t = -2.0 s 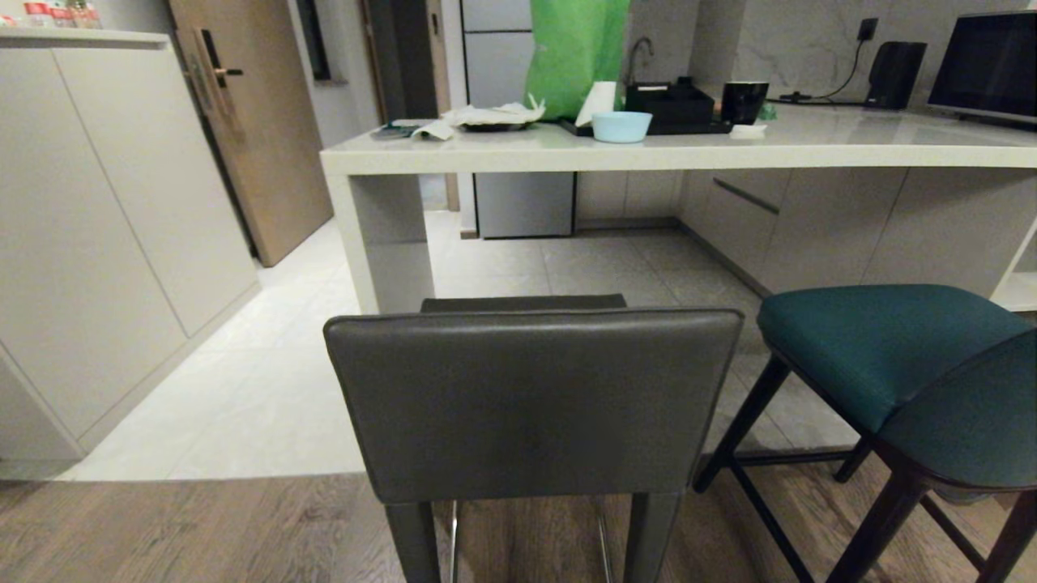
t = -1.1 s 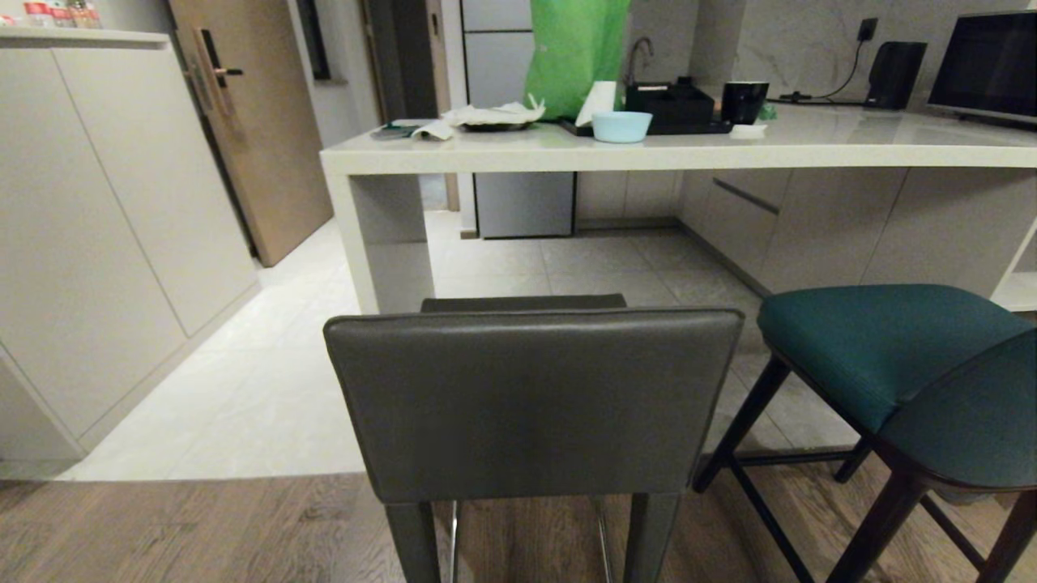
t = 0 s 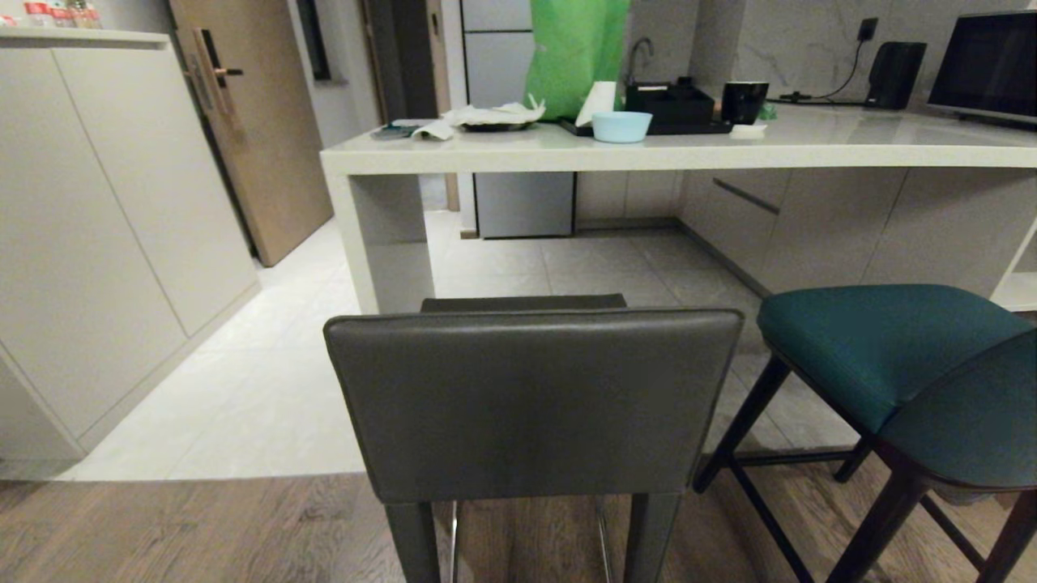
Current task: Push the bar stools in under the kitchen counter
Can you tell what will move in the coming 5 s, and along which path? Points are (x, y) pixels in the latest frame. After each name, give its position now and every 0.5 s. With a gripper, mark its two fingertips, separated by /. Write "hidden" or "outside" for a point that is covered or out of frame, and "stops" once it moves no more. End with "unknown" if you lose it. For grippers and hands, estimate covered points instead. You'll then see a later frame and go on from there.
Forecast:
teal bar stool: (915, 405) (915, 405) (914, 404) (907, 397) (907, 397) (906, 397) (897, 397) (868, 400) (837, 402) (797, 403) (745, 405)
gray bar stool: (531, 432) (531, 432) (531, 431) (530, 419) (530, 419) (526, 419) (501, 419) (420, 418) (341, 416) (276, 413) (211, 411)

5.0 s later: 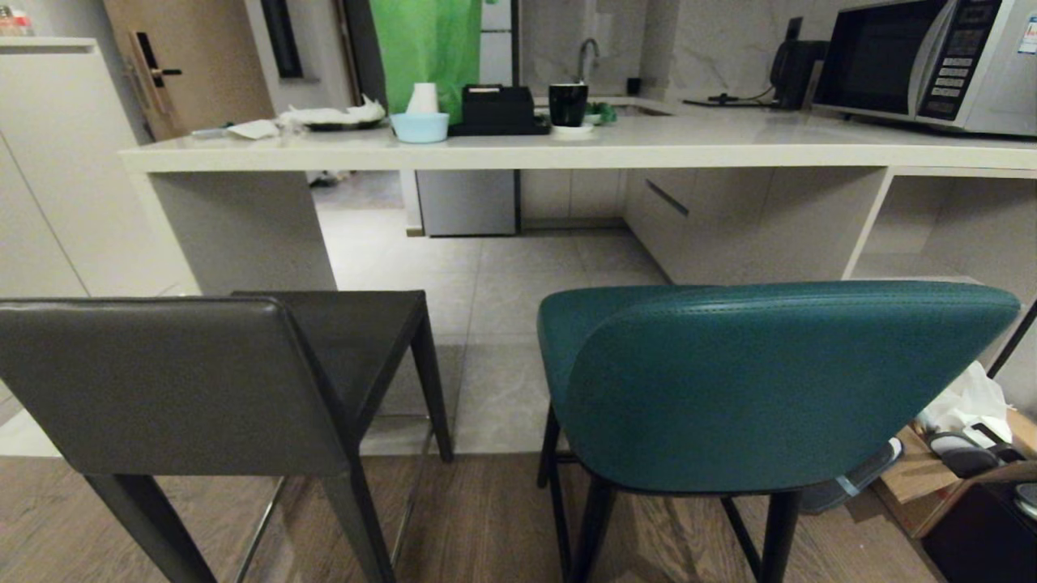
teal bar stool: (745, 405) (662, 405) (576, 404) (538, 403) (540, 431) (541, 447) (541, 447) (541, 447) (541, 447) (533, 445) (533, 441)
gray bar stool: (211, 411) (173, 410) (147, 407) (136, 406) (119, 425) (110, 439) stops
left gripper: outside outside outside outside outside outside outside (250, 363)/(253, 371) (319, 389)/(322, 397) (342, 403)/(346, 411) (350, 394)/(353, 402)
right gripper: outside outside outside outside outside outside outside (834, 366)/(831, 374) (755, 389)/(752, 397) (724, 392)/(721, 400) (721, 392)/(718, 400)

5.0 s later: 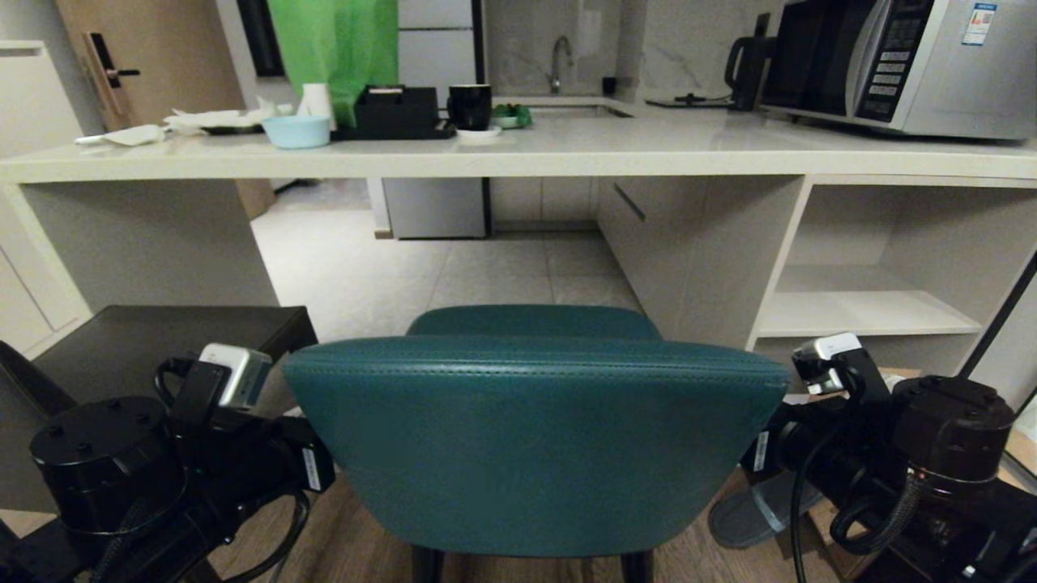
teal bar stool: (533, 441) (535, 434) (537, 428) (534, 435) (540, 443) (544, 440) (537, 429) (527, 425) (522, 420) (523, 418) (512, 415)
gray bar stool: (110, 439) (95, 467) (79, 494) (71, 505) (69, 503) (68, 502) (68, 502) (68, 502) (58, 516) (57, 538) (57, 551)
left gripper: (350, 394)/(353, 402) (353, 392)/(356, 400) (355, 391)/(359, 399) (345, 405)/(348, 413) (357, 439)/(360, 447) (369, 440)/(372, 448) (365, 398)/(368, 406) (359, 384)/(362, 392) (358, 382)/(361, 390) (362, 380)/(365, 388) (368, 396)/(371, 404)
right gripper: (721, 392)/(718, 400) (723, 384)/(720, 392) (725, 376)/(722, 384) (724, 380)/(721, 388) (726, 374)/(723, 382) (724, 379)/(721, 387) (714, 406)/(711, 414) (707, 410)/(704, 418) (695, 398)/(692, 406) stops

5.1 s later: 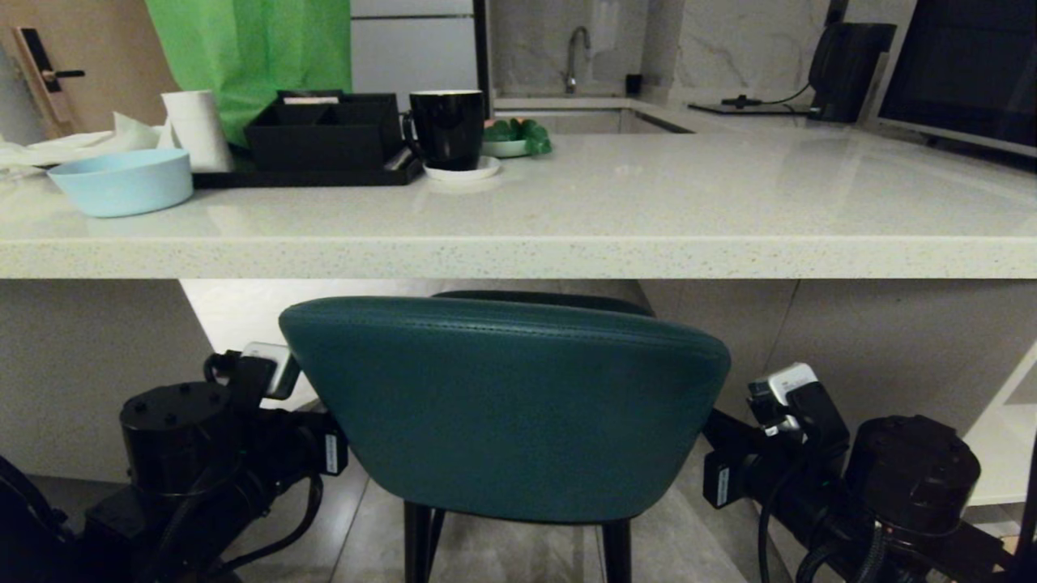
teal bar stool: (509, 415) (507, 417) (505, 420) (504, 421) (504, 421) (504, 421) (504, 421) (504, 406) (504, 381) (504, 356) (504, 333)
gray bar stool: (57, 554) (60, 552) (63, 551) (65, 551) (65, 551) (65, 551) (65, 551) (71, 538) (81, 518) (92, 498) (103, 474)
left gripper: (369, 402)/(373, 410) (292, 390)/(296, 398) (214, 379)/(220, 385) outside outside outside outside outside outside outside outside
right gripper: (689, 403)/(685, 411) (761, 382)/(757, 390) (833, 361)/(829, 369) outside outside outside outside outside outside outside outside

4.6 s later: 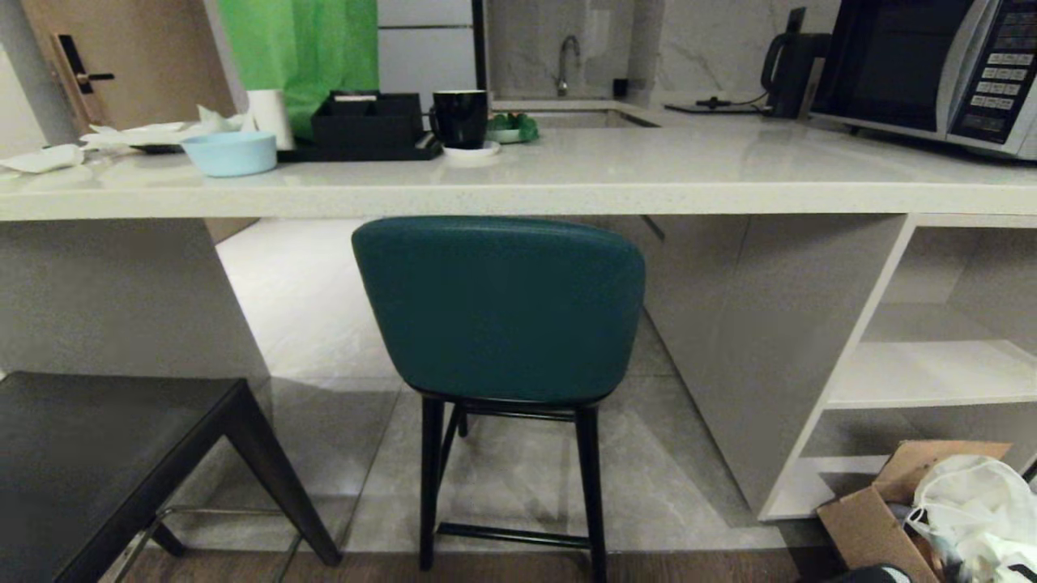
teal bar stool: (504, 351) (504, 328) (504, 304) (528, 303) (549, 301) (564, 296) (563, 287) (573, 282) (606, 282) (650, 281) (696, 280)
gray bar stool: (94, 494) (105, 470) (117, 445) (135, 450) (151, 454) (163, 455) (168, 446) (180, 441) (208, 443) (259, 446) (326, 448)

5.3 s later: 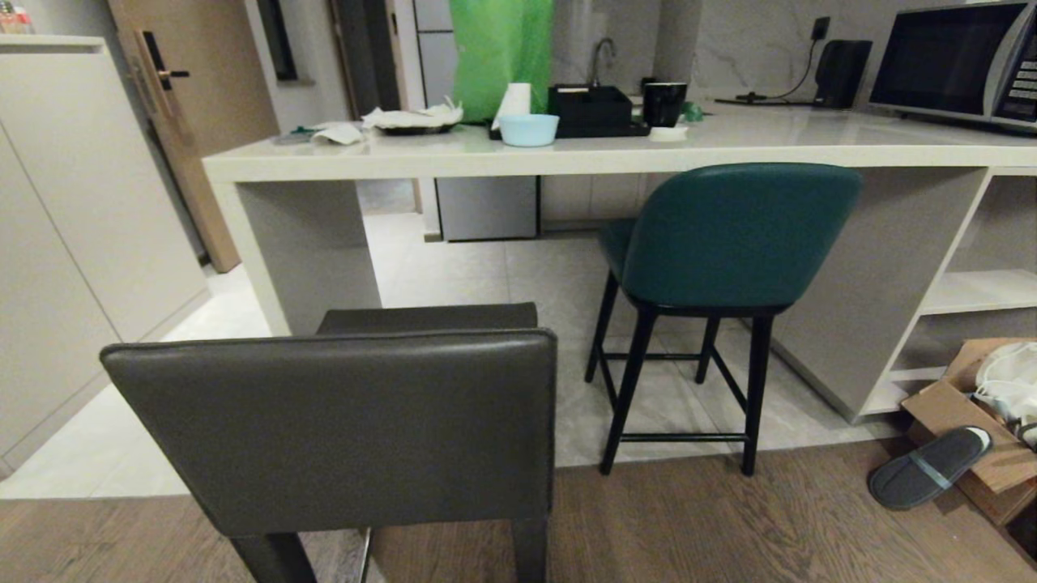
teal bar stool: (721, 280) (762, 279) (771, 279) stops
gray bar stool: (366, 449) (450, 448) (472, 447) (472, 447) (472, 447) (472, 447) (472, 447) (472, 447) (472, 447) (475, 440) (478, 428)
left gripper: outside outside outside outside (89, 460)/(95, 468) (174, 394)/(179, 402) (220, 410)/(224, 418) (270, 404)/(274, 412) (300, 384)/(303, 392) (309, 386)/(312, 394) (318, 390)/(321, 398)
right gripper: outside outside outside outside outside (886, 325)/(882, 335) (799, 330)/(795, 340) (718, 336)/(715, 346) (645, 336)/(642, 344) (625, 329)/(622, 337) (617, 309)/(614, 317)

